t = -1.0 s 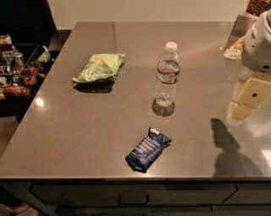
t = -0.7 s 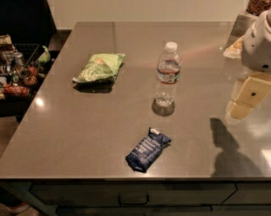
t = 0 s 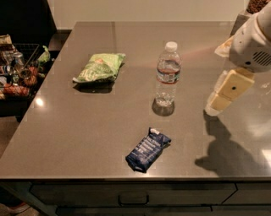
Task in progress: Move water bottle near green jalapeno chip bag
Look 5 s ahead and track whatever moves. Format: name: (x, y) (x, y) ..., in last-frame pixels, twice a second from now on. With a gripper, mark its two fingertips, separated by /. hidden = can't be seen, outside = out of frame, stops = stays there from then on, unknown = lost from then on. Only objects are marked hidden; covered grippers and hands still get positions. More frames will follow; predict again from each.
clear plastic water bottle: (168, 76) (168, 76) (168, 76) (167, 76) (162, 75) (157, 73) (154, 70) (139, 61) (124, 54) (122, 55) (120, 55)
robot gripper: (210, 111)/(216, 52) (191, 104)/(203, 51) (173, 98)/(188, 51) (156, 90)/(174, 52) (148, 81)/(162, 54) (143, 73)/(153, 55) (141, 68)/(149, 54) (128, 57)/(135, 45) (113, 48)/(121, 38) (111, 49)/(119, 39) (109, 51)/(117, 40)

